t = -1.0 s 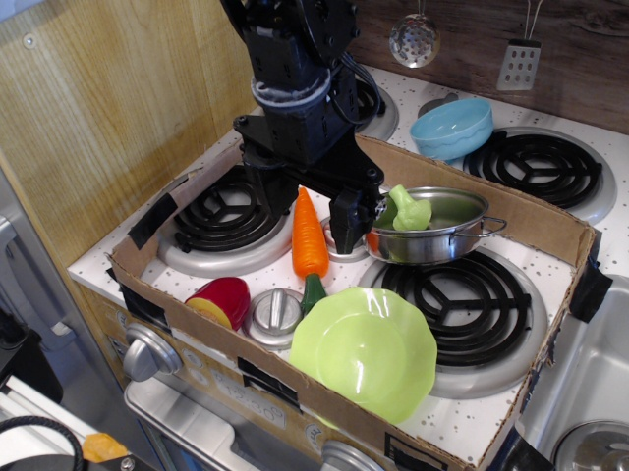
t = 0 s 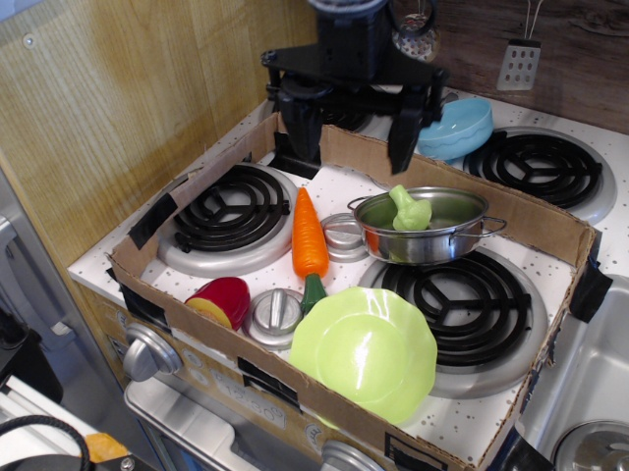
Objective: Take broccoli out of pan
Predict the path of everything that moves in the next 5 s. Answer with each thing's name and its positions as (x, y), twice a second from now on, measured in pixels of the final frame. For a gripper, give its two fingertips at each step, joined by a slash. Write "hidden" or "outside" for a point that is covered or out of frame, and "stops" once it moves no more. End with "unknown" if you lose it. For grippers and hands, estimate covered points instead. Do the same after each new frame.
light green toy broccoli: (410, 210) (410, 210) (410, 210) (411, 210) (419, 209) (416, 210) (417, 212) (391, 170) (296, 154) (294, 156) (292, 158)
black robot gripper: (307, 160)/(398, 173) (375, 157)/(460, 157) (378, 165)/(458, 162) (394, 199)/(471, 195) (389, 225)/(466, 222) (386, 229)/(457, 226) (387, 232)/(448, 229) (361, 187)/(423, 187) (266, 170)/(326, 170) (261, 159)/(321, 162) (255, 149)/(316, 155)

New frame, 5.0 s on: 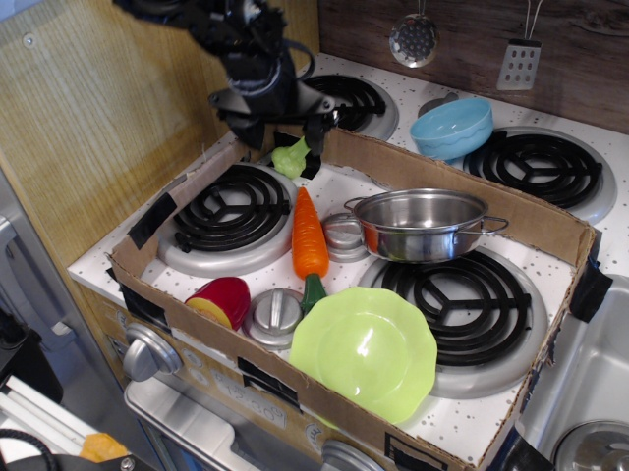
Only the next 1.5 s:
black robot gripper: (255, 149)/(316, 155) (234, 112)/(299, 123) (242, 94)/(305, 108) (242, 94)/(305, 108)

